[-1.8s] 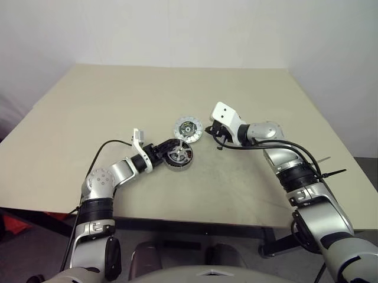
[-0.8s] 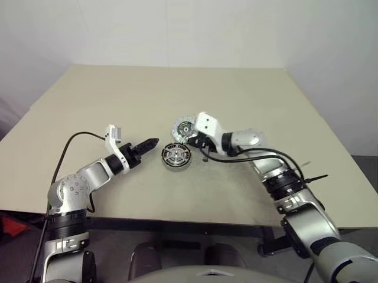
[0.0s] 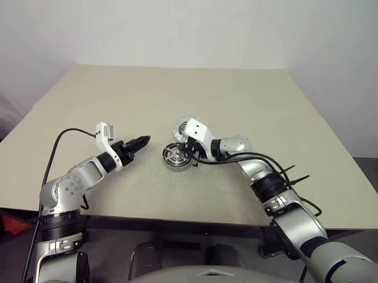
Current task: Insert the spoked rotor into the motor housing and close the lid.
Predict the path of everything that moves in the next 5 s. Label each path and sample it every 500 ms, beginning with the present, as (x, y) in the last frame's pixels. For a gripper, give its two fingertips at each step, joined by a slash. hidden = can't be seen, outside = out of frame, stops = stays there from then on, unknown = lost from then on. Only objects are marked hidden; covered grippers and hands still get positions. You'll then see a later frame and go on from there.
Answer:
right gripper: (180, 149)/(181, 147) (188, 151)/(189, 149) (195, 153)/(196, 150) (199, 150)/(198, 147) (202, 154)/(199, 148) (202, 157)/(196, 148) (198, 160)/(192, 151) (194, 162)/(188, 153) (190, 162)/(183, 152) stops

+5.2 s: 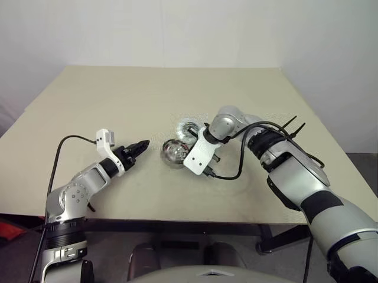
round metal motor housing: (175, 153) (176, 152) (174, 155) (166, 146) (160, 149) (155, 152) stops
round silver lid: (190, 130) (194, 132) (198, 138) (193, 140) (188, 143) (183, 147) (184, 147) (186, 147) (186, 147) (183, 144) (176, 141)
spoked rotor: (176, 152) (177, 150) (175, 153) (168, 143) (162, 146) (155, 150) stops
left gripper: (149, 140)/(148, 143) (149, 140)/(148, 143) (150, 140)/(149, 143) (149, 140)/(148, 143) (146, 141)/(145, 144) (141, 142)/(140, 145) (141, 143)/(140, 146) (144, 142)/(143, 145) (145, 140)/(143, 143) (143, 142)/(142, 145) (140, 142)/(139, 145)
right gripper: (189, 162)/(184, 153) (189, 161)/(184, 152) (185, 162)/(180, 153) (172, 154)/(170, 147) (164, 156)/(163, 148) (156, 159)/(154, 149) (155, 154)/(152, 139) (165, 131)/(168, 119) (210, 143)/(212, 140) (198, 140)/(199, 138) (180, 138)/(181, 136)

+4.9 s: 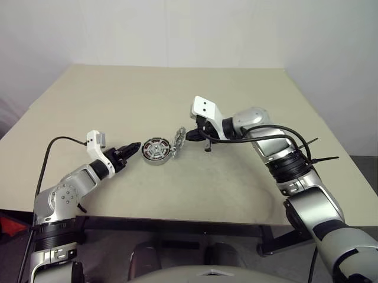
round silver lid: (179, 141) (166, 138) (159, 144) (156, 148) stops
left gripper: (141, 143)/(139, 146) (139, 141)/(138, 144) (138, 142)/(137, 145) (136, 144)/(135, 147) (136, 143)/(135, 146) (135, 141)/(134, 144) (134, 142)/(133, 145) (133, 143)/(132, 146) (132, 145)/(131, 148) (129, 146)/(128, 149) (126, 150)/(125, 153)
right gripper: (185, 137)/(185, 135) (161, 141)/(162, 139) (150, 145)/(151, 143) (148, 149)/(149, 147) (151, 141)/(153, 138) (149, 151)/(157, 134) (148, 155)/(158, 134) (148, 154)/(157, 136) stops

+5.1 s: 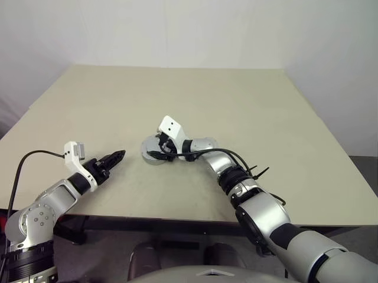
left gripper: (125, 150)/(124, 153) (129, 146)/(128, 149) (134, 139)/(133, 143) (151, 139)/(150, 143) (148, 145)/(146, 149) (148, 146)/(147, 149) (148, 146)/(147, 150) (147, 145)/(145, 149) (144, 145)/(143, 149) (137, 149)/(136, 153) (134, 151)/(132, 154)
right gripper: (146, 152)/(155, 136) (147, 153)/(156, 136) (148, 154)/(156, 137) (147, 154)/(156, 138) (148, 156)/(157, 139) (148, 157)/(158, 139) (155, 153)/(164, 139) (173, 146)/(178, 142) (180, 147)/(183, 149) (163, 148)/(169, 152) (159, 137)/(167, 136)

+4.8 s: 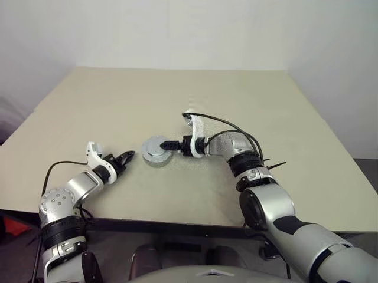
left gripper: (135, 152)/(133, 154) (132, 151)/(131, 154) (130, 149)/(129, 152) (127, 150)/(126, 153) (123, 150)/(122, 153) (117, 149)/(116, 152) (117, 147)/(116, 150) (124, 146)/(122, 149) (149, 144)/(147, 148) (156, 144)/(154, 148) (156, 145)/(154, 148)
right gripper: (160, 145)/(166, 149) (156, 125)/(169, 115) (155, 137)/(167, 119) (152, 153)/(162, 133) (149, 155)/(160, 136) (148, 155)/(158, 138) (148, 155)/(158, 139) (148, 155)/(158, 139) (148, 155)/(158, 139) (149, 155)/(159, 139) (151, 156)/(161, 138)

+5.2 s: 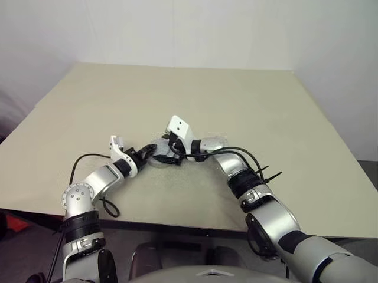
round metal motor housing: (161, 154) (159, 154) (159, 154) (157, 154) (155, 152) (151, 150) (152, 147) (151, 146) (152, 144) (151, 139) (149, 133)
round silver lid: (161, 152) (159, 152) (159, 152) (156, 151) (153, 150) (148, 148) (149, 145) (148, 144) (148, 142) (147, 136) (146, 129)
left gripper: (157, 145)/(155, 149) (155, 145)/(153, 149) (154, 147)/(152, 150) (151, 148)/(150, 151) (148, 148)/(147, 151) (144, 146)/(142, 149) (143, 146)/(142, 149) (142, 146)/(141, 149) (143, 146)/(142, 150) (143, 143)/(141, 147) (143, 139)/(142, 143)
right gripper: (152, 156)/(162, 137) (152, 140)/(165, 126) (180, 146)/(182, 149) (160, 149)/(170, 155) (153, 145)/(166, 155) (150, 144)/(162, 153) (151, 140)/(162, 150) (149, 138)/(161, 149) (151, 135)/(162, 146) (150, 129)/(161, 141) (150, 121)/(159, 135)

